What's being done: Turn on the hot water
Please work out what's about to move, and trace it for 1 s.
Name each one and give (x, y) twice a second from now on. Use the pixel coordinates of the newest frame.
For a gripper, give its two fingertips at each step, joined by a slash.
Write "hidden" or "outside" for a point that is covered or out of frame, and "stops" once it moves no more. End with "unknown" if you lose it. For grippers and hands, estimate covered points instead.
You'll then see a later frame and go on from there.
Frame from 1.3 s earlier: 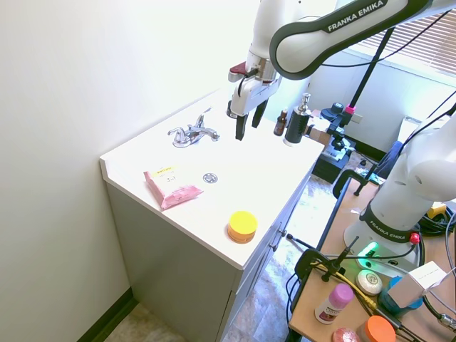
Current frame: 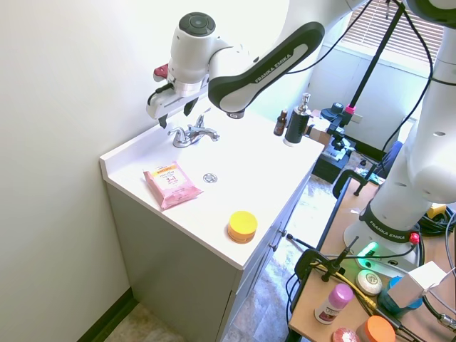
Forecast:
robot gripper: (165, 128)/(187, 115) (172, 133)/(193, 120) (185, 134)/(206, 121)

